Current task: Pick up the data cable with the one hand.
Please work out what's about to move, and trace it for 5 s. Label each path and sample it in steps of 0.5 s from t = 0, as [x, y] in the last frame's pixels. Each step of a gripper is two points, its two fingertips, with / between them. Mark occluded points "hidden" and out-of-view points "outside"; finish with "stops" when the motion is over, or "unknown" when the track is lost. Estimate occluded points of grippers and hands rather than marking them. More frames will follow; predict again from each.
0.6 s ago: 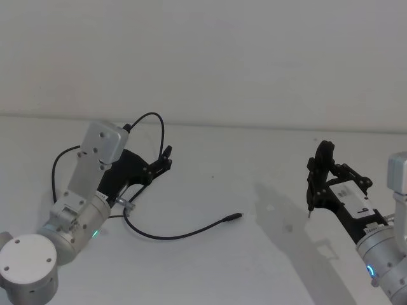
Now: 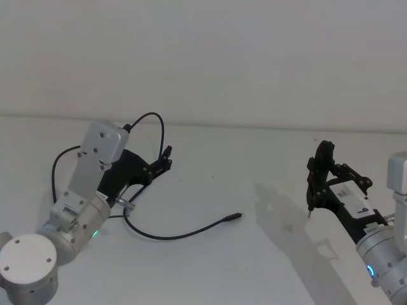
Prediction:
black data cable: [144, 179] [144, 179] [144, 179] [144, 179] [144, 179] [144, 179] [144, 179] [144, 179] [143, 178] [141, 176] [137, 173]
robot's left gripper: [129, 127]/[168, 149] [129, 128]/[168, 150] [148, 135]/[184, 163] [171, 155]/[198, 191] [183, 181]/[203, 221] [183, 188]/[202, 227] [184, 192]/[202, 230] [185, 196]/[202, 233] [184, 199]/[202, 235] [188, 206]/[199, 229] [190, 214]/[193, 221]

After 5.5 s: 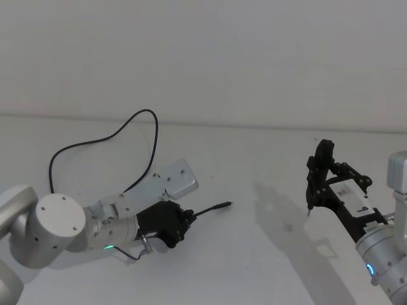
black data cable: [137, 173] [141, 170] [148, 164] [152, 161] stops
black electric screwdriver: [319, 173] [318, 149] [320, 120] [319, 103] [310, 96] [302, 88] [296, 82] [299, 81] [303, 80] [300, 81] [298, 82]
robot's left gripper: [191, 215]/[192, 218] [200, 198]/[202, 201] [214, 173]/[216, 176] [218, 162]/[220, 165] [220, 159]/[222, 162] stops
robot's right gripper: [312, 156]/[324, 154] [313, 132]/[325, 130] [316, 101]/[329, 99] [317, 83]/[330, 81] [308, 65]/[321, 63] [294, 61]/[306, 59] [292, 62]/[304, 60] [299, 60]/[311, 58] [300, 59]/[312, 57] [295, 61]/[308, 59] [293, 62]/[306, 60]

